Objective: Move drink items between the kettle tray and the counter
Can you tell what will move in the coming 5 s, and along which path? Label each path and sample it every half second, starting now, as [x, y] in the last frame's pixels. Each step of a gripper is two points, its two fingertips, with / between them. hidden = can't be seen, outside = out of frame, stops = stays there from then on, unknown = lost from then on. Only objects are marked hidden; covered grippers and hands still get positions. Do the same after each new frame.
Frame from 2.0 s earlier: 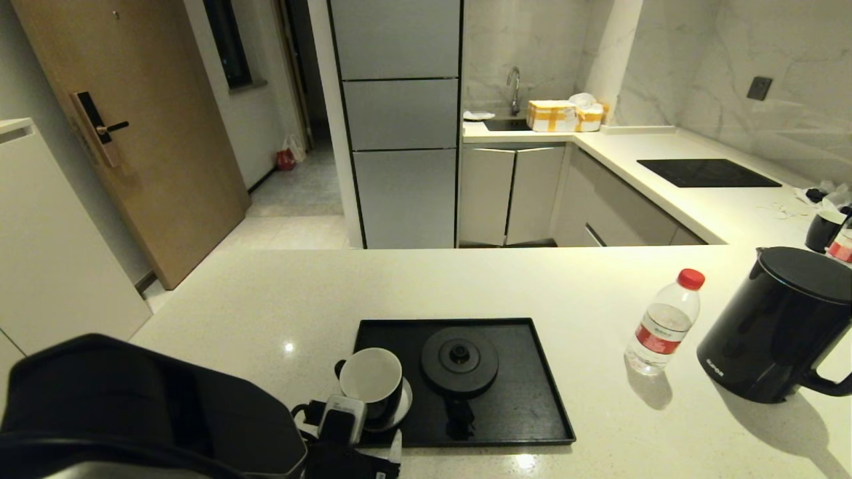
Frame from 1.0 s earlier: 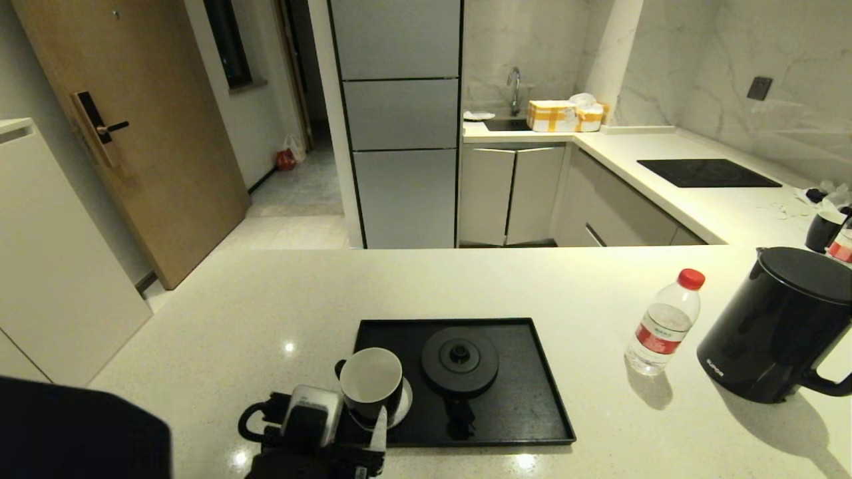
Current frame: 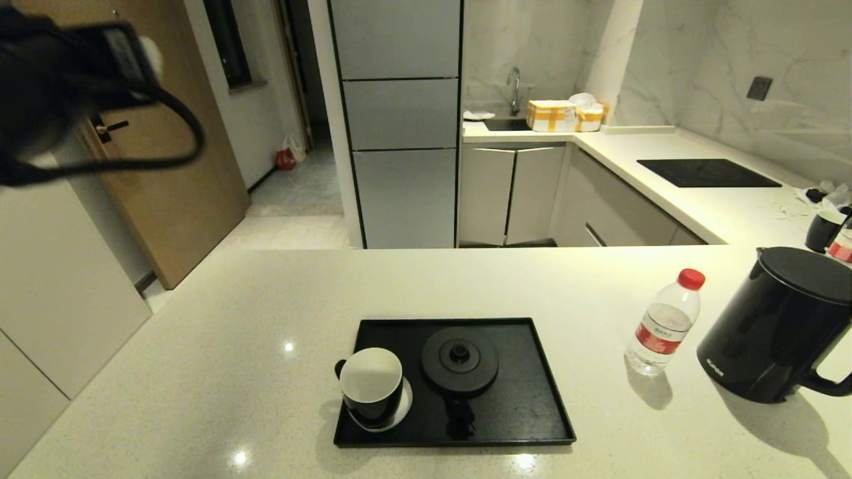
robot's left gripper: [68, 72]/[163, 65] outside outside outside outside stops
robot's right gripper: outside outside outside outside outside outside outside outside [805, 465]/[808, 466] [774, 463]/[776, 464] [700, 396]/[713, 401]

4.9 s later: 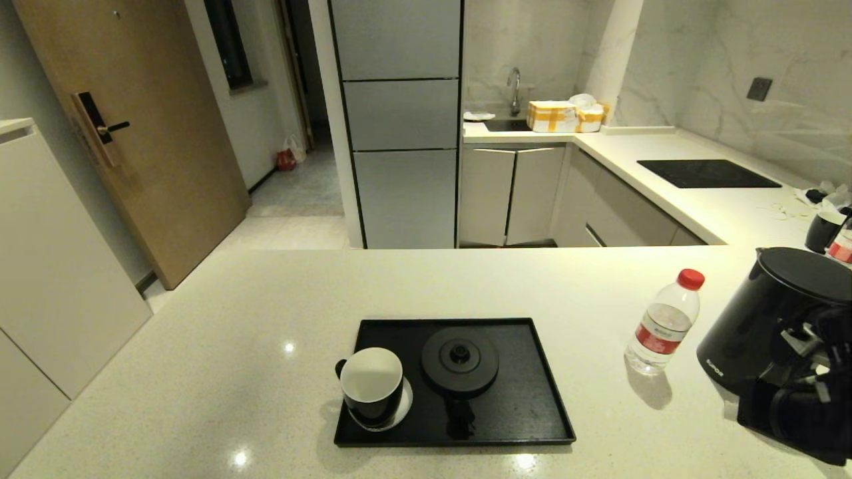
clear water bottle with red cap: [663, 326] [663, 326] [664, 325] [667, 323] [670, 322] [640, 318] [610, 317] [575, 336] [550, 360] [548, 371] [547, 371]
robot's right gripper: [723, 416]/[725, 417] [658, 368]/[697, 381] [638, 351]/[690, 366] [626, 335]/[682, 346] [637, 334]/[681, 341] [633, 337]/[663, 340] [575, 345]/[606, 341] [543, 360]/[572, 354] [530, 382]/[560, 375] [530, 394]/[559, 386] [529, 392]/[558, 384]

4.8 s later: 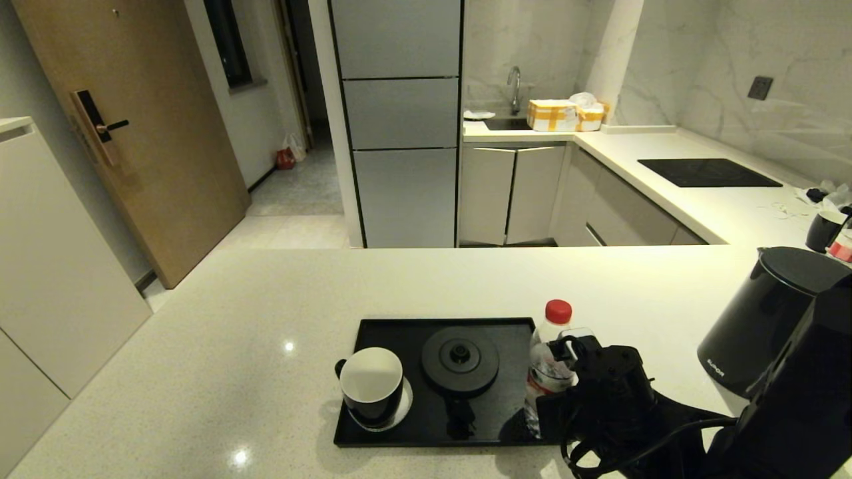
robot's right gripper: [531, 395]/[560, 387] [528, 391]/[557, 383] [523, 385]/[552, 379] [526, 383]/[555, 377] [521, 384]/[562, 375] [522, 389]/[575, 376] [553, 393]/[617, 372] [735, 350]/[788, 354] [824, 388]/[828, 389] [813, 395]/[816, 396] [841, 393]/[844, 394]

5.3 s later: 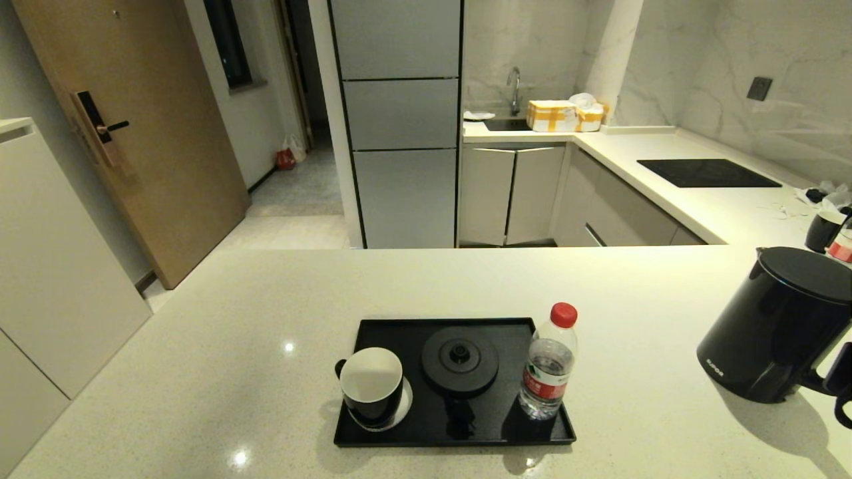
robot's right gripper: outside outside outside outside outside outside outside outside [824, 359]/outside [817, 361]/outside [839, 369]/outside

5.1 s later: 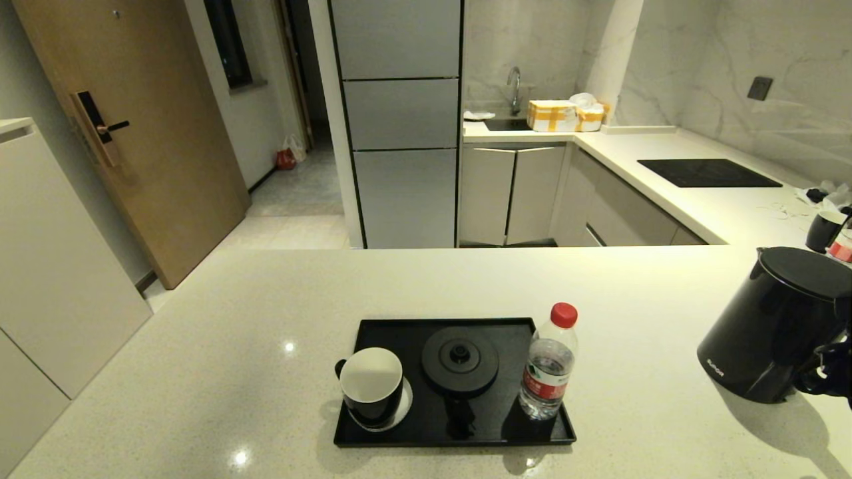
robot's right gripper: [842, 370]/outside [840, 367]/outside [831, 368]/outside [832, 360]/outside [821, 365]/outside [813, 368]/outside [810, 359]/outside [812, 359]/outside [817, 359]/outside [818, 352]/outside [822, 341]/outside

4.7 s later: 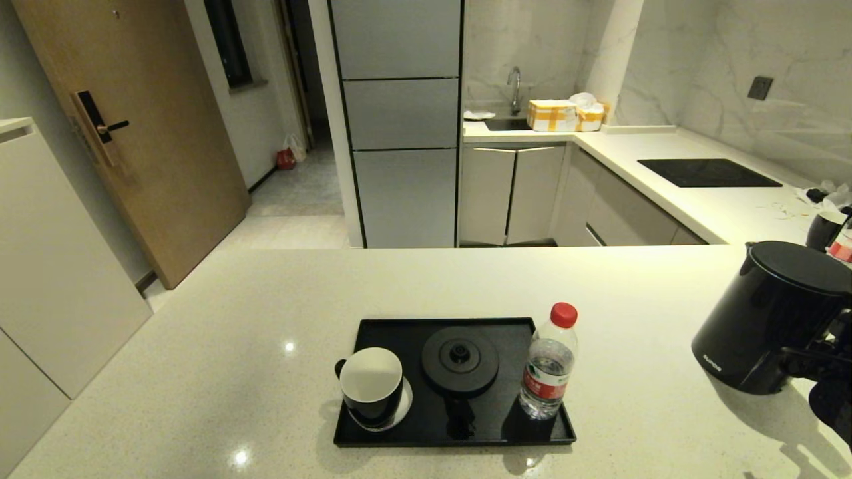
black electric kettle: [773, 317] [771, 314] [769, 312] stops
robot's right gripper: [821, 346]/outside [822, 336]/outside [821, 328]/outside [818, 327]/outside [813, 324]/outside [814, 319]/outside [817, 313]/outside [825, 315]/outside [829, 317]/outside [831, 318]/outside [846, 324]/outside

